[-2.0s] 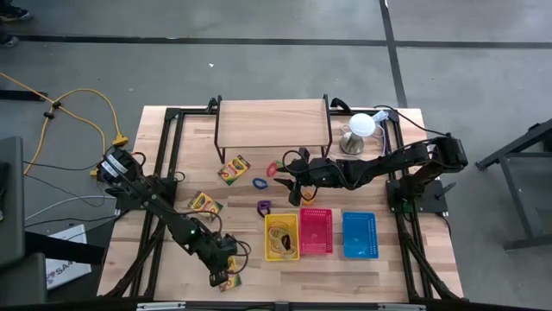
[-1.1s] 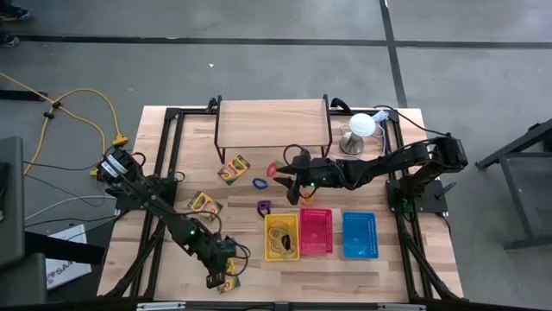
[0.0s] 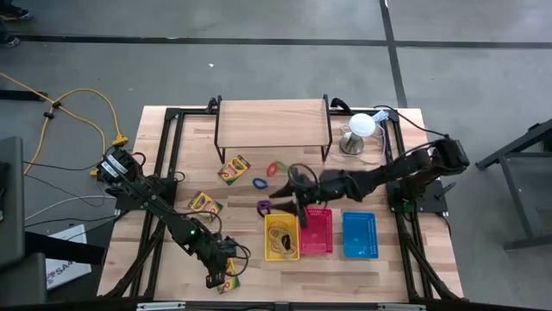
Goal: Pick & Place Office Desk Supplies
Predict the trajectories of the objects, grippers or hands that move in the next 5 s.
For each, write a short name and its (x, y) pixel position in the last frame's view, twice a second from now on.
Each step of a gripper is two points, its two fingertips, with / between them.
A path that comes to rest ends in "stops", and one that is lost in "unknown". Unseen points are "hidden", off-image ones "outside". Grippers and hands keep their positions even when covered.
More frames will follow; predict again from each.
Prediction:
yellow and green crayon box: (227, 275) (227, 275) (229, 272) (232, 269) stops
robot's left gripper: (224, 271)/(224, 271) (224, 271)/(224, 271) (229, 266)/(229, 266) (233, 260)/(233, 260) (236, 263)/(236, 263) (226, 273)/(226, 273) (212, 269)/(212, 269) (215, 267)/(215, 267) (218, 264)/(218, 264) (227, 265)/(227, 265) (229, 269)/(229, 269)
robot's right gripper: (270, 207)/(269, 199) (286, 255)/(282, 246) (284, 257)/(280, 247) (289, 265)/(285, 255) (291, 270)/(287, 261) (286, 272)/(282, 261) (263, 277)/(261, 268) (255, 274)/(254, 273) (256, 272)/(256, 272) (257, 274)/(257, 274) (259, 280)/(259, 280)

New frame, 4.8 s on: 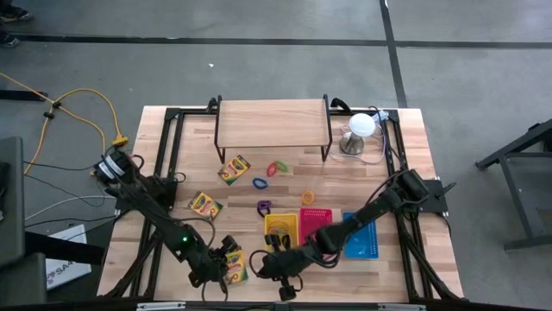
yellow and green crayon box: (234, 267) (235, 265) (235, 265) (235, 265) (235, 263) (235, 258) (232, 252) hidden hidden hidden hidden
robot's left gripper: (228, 269)/(228, 269) (231, 270)/(231, 270) (239, 274)/(239, 274) (238, 283)/(238, 283) (242, 283)/(242, 283) (249, 267)/(249, 267) (248, 255)/(248, 255) (242, 247)/(242, 247) (243, 246)/(243, 246) (234, 244)/(234, 244) (213, 245)/(213, 245)
robot's right gripper: (258, 277)/(258, 277) (261, 283)/(261, 283) (262, 285)/(262, 285) (265, 289)/(265, 289) (266, 290)/(266, 290) (267, 291)/(267, 291) (267, 290)/(267, 290) (267, 290)/(267, 290) (268, 289)/(268, 289) (267, 286)/(267, 286) (258, 273)/(258, 273)

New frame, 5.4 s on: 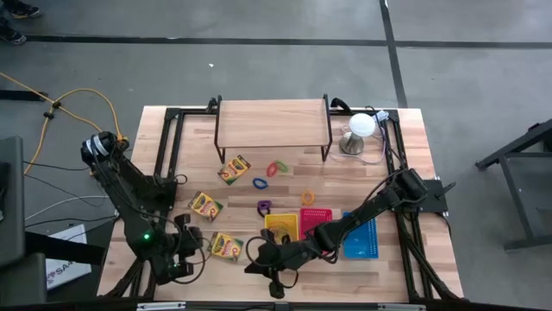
robot's left gripper: (202, 246)/(202, 246) (200, 245)/(200, 245) (203, 243)/(203, 243) (209, 239)/(209, 239) (213, 242)/(213, 242) (220, 242)/(220, 242) (225, 240)/(225, 240) (228, 240)/(228, 240) (226, 243)/(226, 243) (227, 242)/(227, 242) (232, 246)/(232, 246)
robot's right gripper: (246, 271)/(246, 271) (243, 270)/(243, 270) (241, 257)/(241, 257) (244, 248)/(244, 248) (243, 249)/(243, 249) (244, 251)/(244, 251) (246, 249)/(246, 249) (245, 252)/(245, 252) (244, 252)/(244, 252) (246, 259)/(246, 259) (246, 261)/(246, 261)

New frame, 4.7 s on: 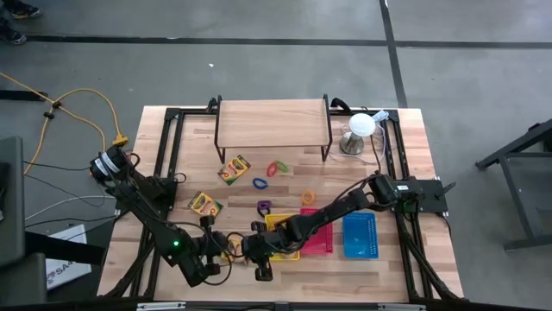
yellow and green crayon box: (234, 249) (238, 251) (240, 257) (243, 262) (245, 267) (246, 270) stops
yellow plastic basket: (281, 237) (281, 237) (281, 237) (281, 237) (281, 237) (281, 237) (281, 237) (281, 237) (281, 237) (276, 237) (264, 232)
robot's left gripper: (229, 242)/(229, 242) (233, 249)/(233, 249) (236, 259)/(236, 259) (236, 270)/(236, 270) (239, 275)/(239, 275) (242, 278)/(242, 278) (246, 284)/(246, 284) (243, 279)/(243, 279) (227, 270)/(227, 270) (223, 272)/(223, 272) (222, 272)/(222, 272)
robot's right gripper: (246, 259)/(246, 259) (247, 264)/(247, 264) (248, 270)/(248, 270) (248, 272)/(248, 272) (255, 281)/(255, 281) (255, 283)/(255, 283) (255, 282)/(255, 282) (254, 280)/(254, 280) (251, 275)/(251, 275) stops

